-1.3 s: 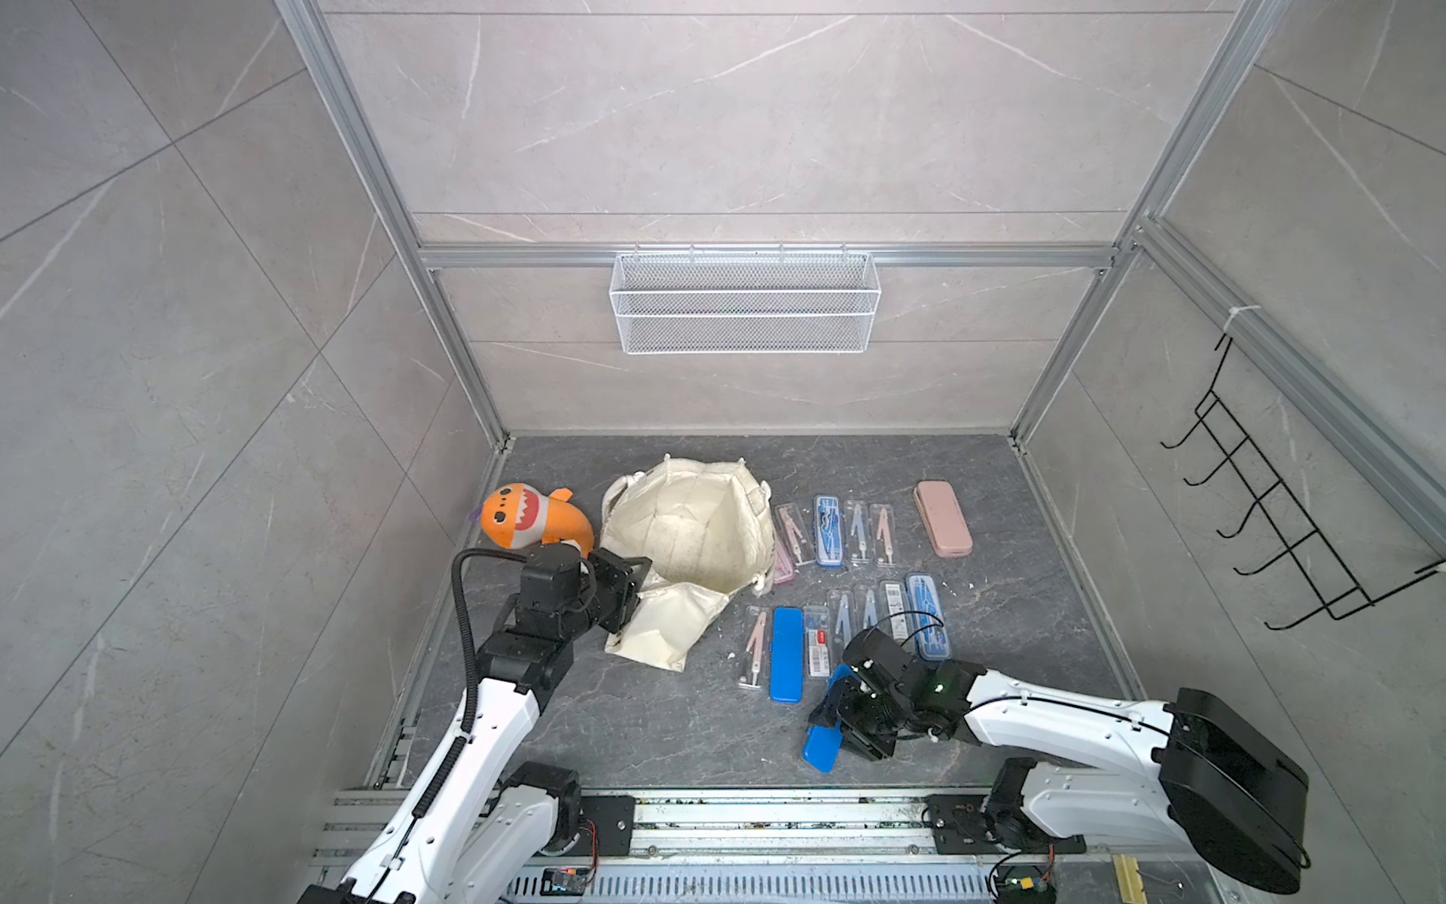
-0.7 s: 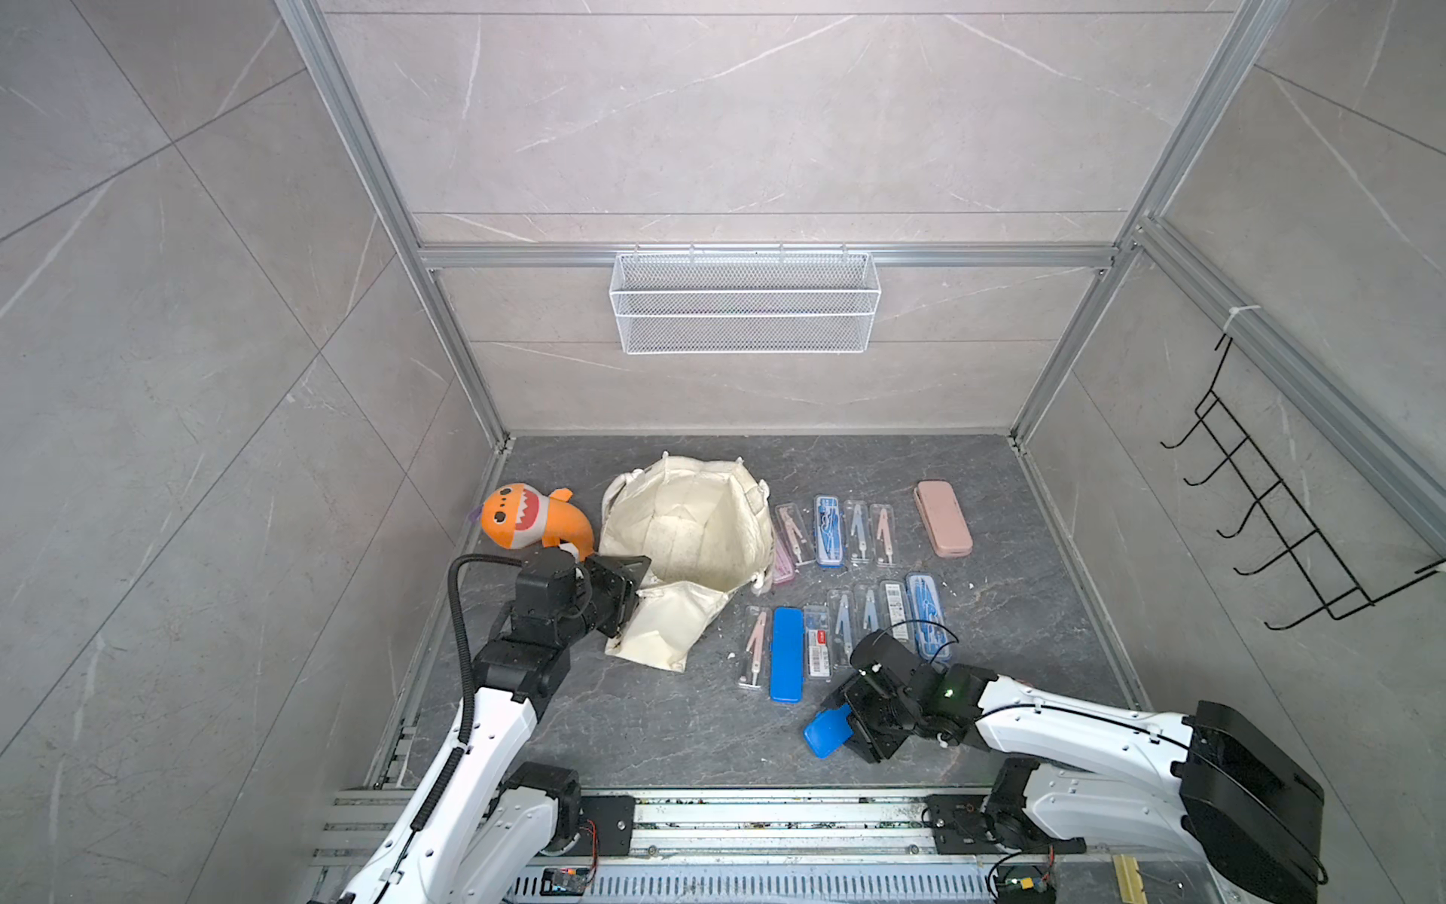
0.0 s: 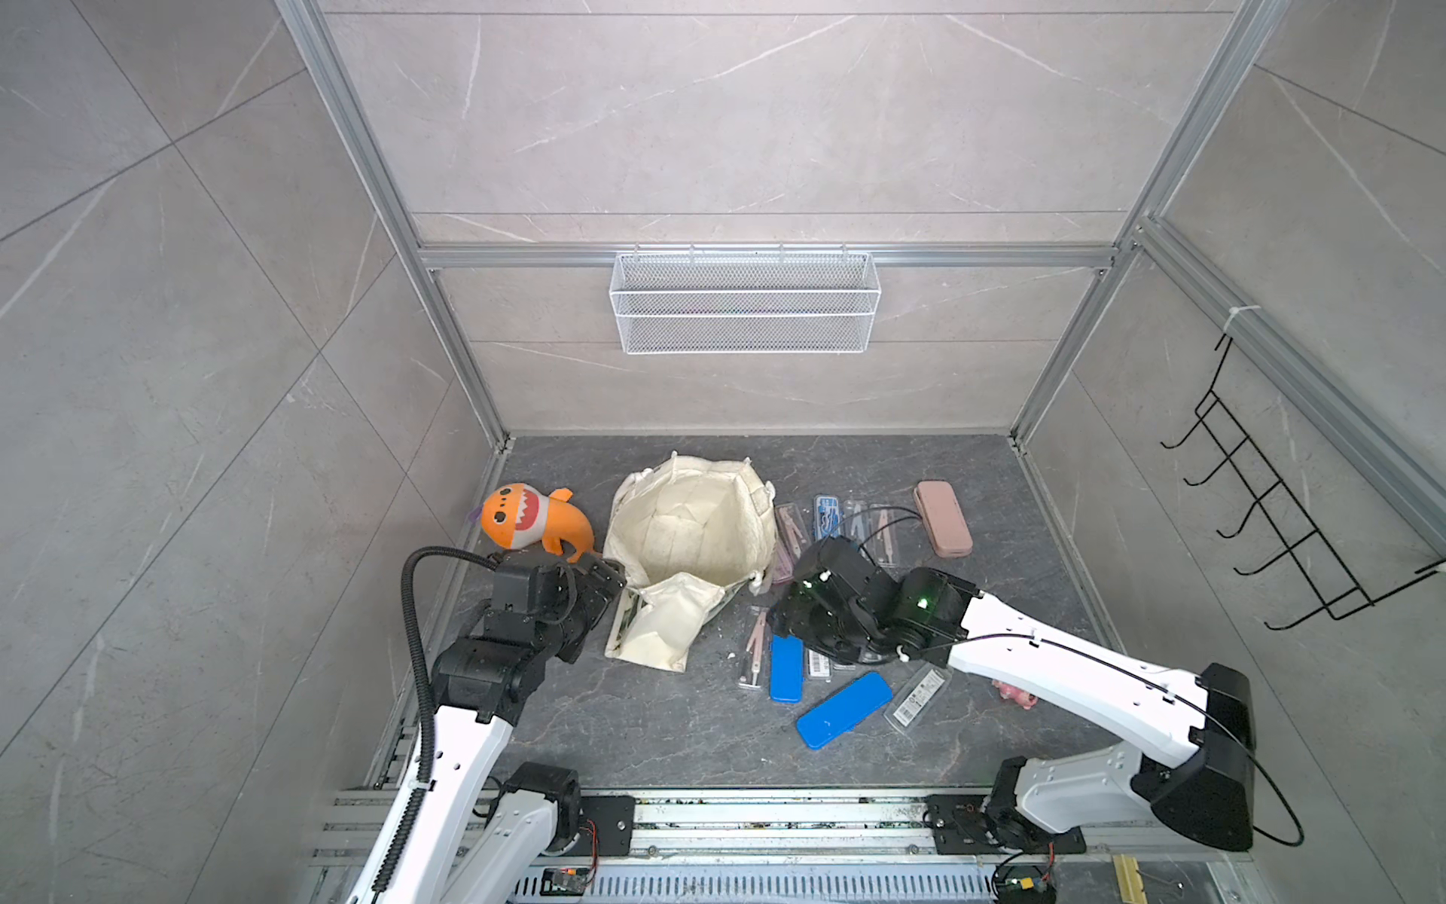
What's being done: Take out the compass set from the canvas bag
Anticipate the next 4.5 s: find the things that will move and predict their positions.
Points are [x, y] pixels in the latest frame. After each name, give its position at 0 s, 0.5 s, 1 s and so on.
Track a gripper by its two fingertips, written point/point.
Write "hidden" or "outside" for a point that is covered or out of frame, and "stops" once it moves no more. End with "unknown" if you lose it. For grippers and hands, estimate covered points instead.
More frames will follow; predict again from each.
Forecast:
cream canvas bag: [685, 549] [655, 540] stops
robot's left gripper: [589, 617]/[621, 567] [550, 587]/[593, 539] [522, 617]/[568, 570] [476, 624]/[539, 579] [460, 619]/[532, 585] [504, 636]/[562, 614] [510, 596]/[565, 575] [531, 580]/[585, 567] stops
robot's right gripper: [769, 618]/[809, 636] [716, 560]/[758, 571] [705, 538]/[744, 546] [764, 501]/[807, 505] [883, 508]/[947, 525] [963, 571]/[1022, 595] [930, 555]/[985, 565] stops

